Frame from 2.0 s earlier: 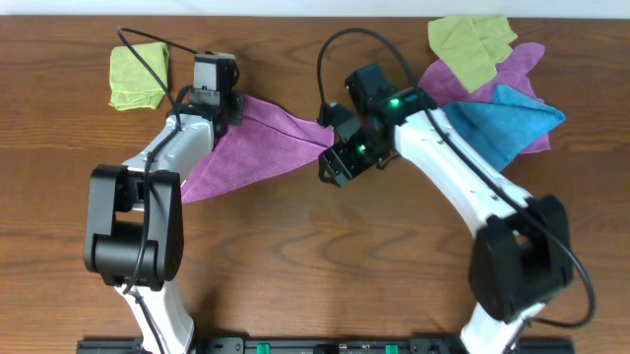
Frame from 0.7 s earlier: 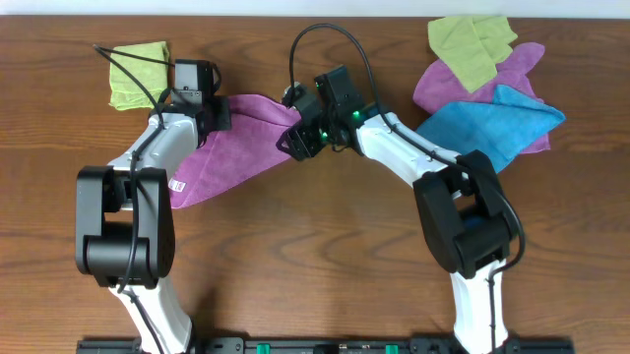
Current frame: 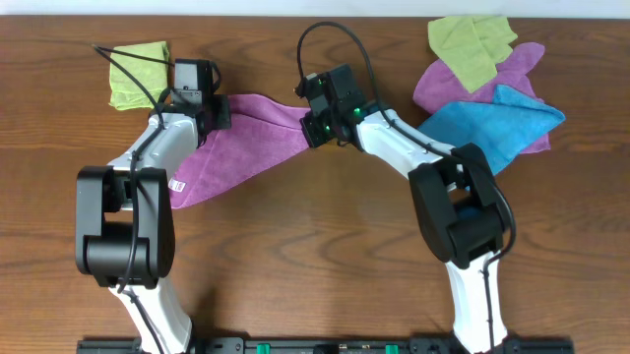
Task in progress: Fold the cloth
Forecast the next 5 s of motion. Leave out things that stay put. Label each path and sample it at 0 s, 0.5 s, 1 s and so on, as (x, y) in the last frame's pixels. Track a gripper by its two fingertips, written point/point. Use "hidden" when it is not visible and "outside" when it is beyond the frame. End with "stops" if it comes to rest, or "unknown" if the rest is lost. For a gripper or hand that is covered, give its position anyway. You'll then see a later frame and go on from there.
purple cloth with white tag: (234, 147) (250, 145) (264, 143) (269, 142) (268, 142) (267, 142) (273, 142) (281, 140) stops
robot's left gripper: (211, 110)/(212, 110) (211, 111)/(212, 111) (241, 109)/(241, 109) (247, 106)/(248, 106) (234, 103)/(235, 103) (234, 105)/(235, 105) (234, 112)/(235, 112) (241, 104)/(246, 103) (205, 98)/(244, 85) (228, 92)/(228, 91) (232, 83)/(232, 82)
robot's right gripper: (306, 126)/(306, 126) (324, 123)/(324, 123) (346, 116)/(346, 116) (363, 103)/(363, 103) (341, 109)/(341, 109) (337, 117)/(337, 117) (346, 116)/(346, 116) (355, 114)/(355, 114) (356, 113)/(356, 113) (354, 86)/(354, 86) (337, 90)/(337, 90)

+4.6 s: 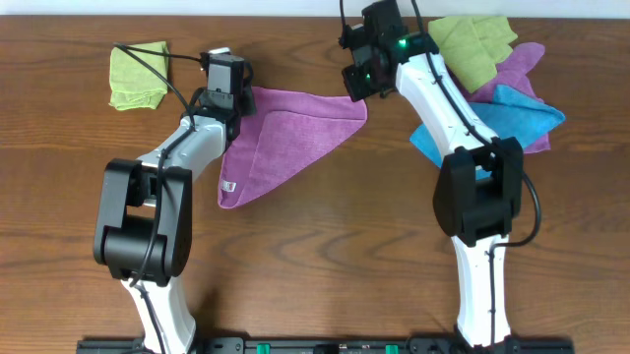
robot's left gripper: (231, 90)/(231, 90) (236, 91)/(236, 90) (240, 83)/(241, 83) (210, 95)/(210, 94) (154, 122)/(155, 122) (164, 144)/(165, 144) (163, 142)/(164, 142) stops
robot's right gripper: (353, 84)/(353, 84) (326, 93)/(326, 93) (315, 97)/(315, 97) (315, 95)/(315, 95) (286, 107)/(286, 107) (265, 119)/(283, 109) (266, 123)/(282, 114) (263, 115)/(279, 106) (263, 126)/(279, 117) (273, 124)/(273, 124) (270, 113)/(270, 113)

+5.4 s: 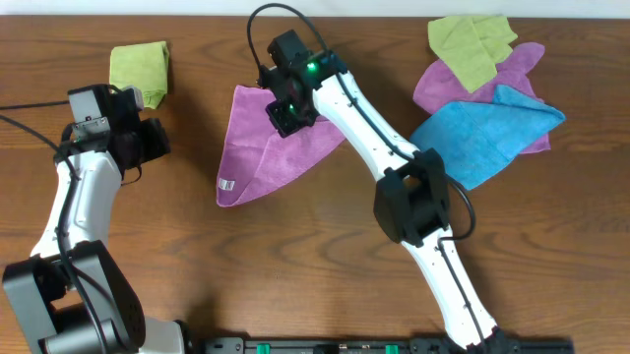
purple cloth with white tag: (278, 139) (282, 141) (279, 136) (289, 138) (307, 158) stops
robot's left gripper: (162, 138)/(163, 138) (180, 136)/(180, 136) (186, 135)/(187, 135) (196, 124)/(197, 124) (234, 115)/(235, 115) (262, 127)/(262, 127) (272, 125)/(272, 125) (267, 122)/(267, 122) (257, 120)/(258, 120) stops
robot's right gripper: (283, 128)/(283, 128) (308, 152)/(308, 152) (311, 139)/(311, 139) (326, 134)/(326, 134) (333, 190)/(358, 173) (351, 160)/(361, 155) (359, 162)/(359, 162) (359, 180)/(359, 180) (341, 181)/(341, 181) (346, 190)/(346, 190) (352, 210)/(352, 210)

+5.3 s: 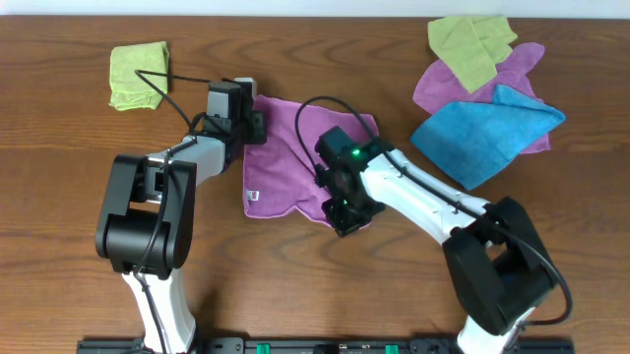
robot's left gripper: (259, 119)/(260, 119) (258, 119)/(259, 119) (258, 119)/(258, 119) (246, 117)/(247, 117) (240, 115)/(241, 115) (229, 85)/(230, 85) (233, 144)/(234, 144) (242, 171)/(242, 171) (239, 185)/(240, 186) (239, 201)/(240, 201) (238, 203)/(239, 203)
robot's right gripper: (344, 229)/(344, 229) (346, 203)/(346, 203) (357, 221)/(357, 221) (363, 232)/(363, 232) (362, 231)/(362, 231) (349, 162)/(349, 162) (362, 119)/(362, 119) (346, 115)/(346, 115) (344, 118)/(344, 118) stops

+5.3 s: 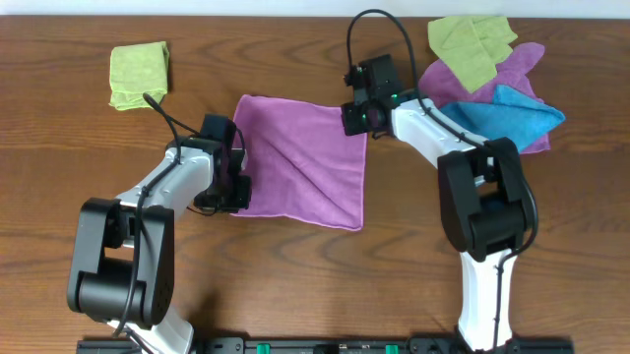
purple cloth with white tag: (299, 161) (304, 161) (306, 160) (305, 159) (305, 159) (305, 159) (305, 159) (305, 158) (307, 151) (308, 144) (310, 131)
robot's left gripper: (237, 209)/(238, 209) (237, 208)/(238, 208) (240, 181)/(240, 181) (233, 136)/(234, 136) (194, 193)/(195, 193) (211, 202)/(221, 193) (213, 210)/(226, 199) (218, 206)/(231, 195) (234, 202)/(235, 201) (236, 175)/(236, 175) (250, 121)/(251, 121)
robot's right gripper: (352, 118)/(352, 118) (363, 111)/(363, 111) (357, 78)/(364, 77) (392, 90)/(392, 90) (433, 203)/(448, 201) (377, 225)/(394, 231) (356, 223)/(373, 233) (352, 212)/(368, 223) (361, 223)/(361, 223) (356, 197)/(356, 197) (368, 140)/(368, 140)

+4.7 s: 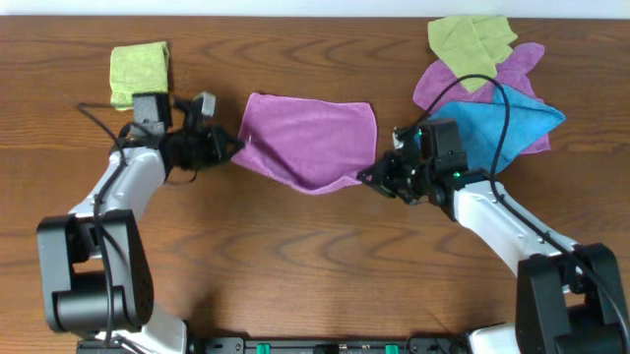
purple cloth with white tag: (309, 142) (310, 124) (312, 119) (310, 120) (308, 122) (308, 122) (308, 122) (308, 122) (309, 124) stops
robot's left gripper: (244, 140)/(244, 140) (256, 90)/(256, 90) (265, 85)/(266, 85) (246, 89)/(246, 88) (245, 109)/(245, 109) (236, 116)/(249, 108) (217, 91)/(236, 88) (250, 101)/(251, 101) (251, 110)/(252, 110) (252, 134)/(252, 135) (251, 134)/(252, 134)
robot's right gripper: (359, 174)/(359, 174) (378, 120)/(378, 120) (375, 105)/(375, 105) (369, 117)/(369, 117) (363, 126)/(363, 126) (358, 122)/(375, 137) (361, 108)/(385, 122) (378, 127)/(378, 127) (383, 129)/(383, 129) (382, 128)/(382, 128) (376, 108)/(400, 114)

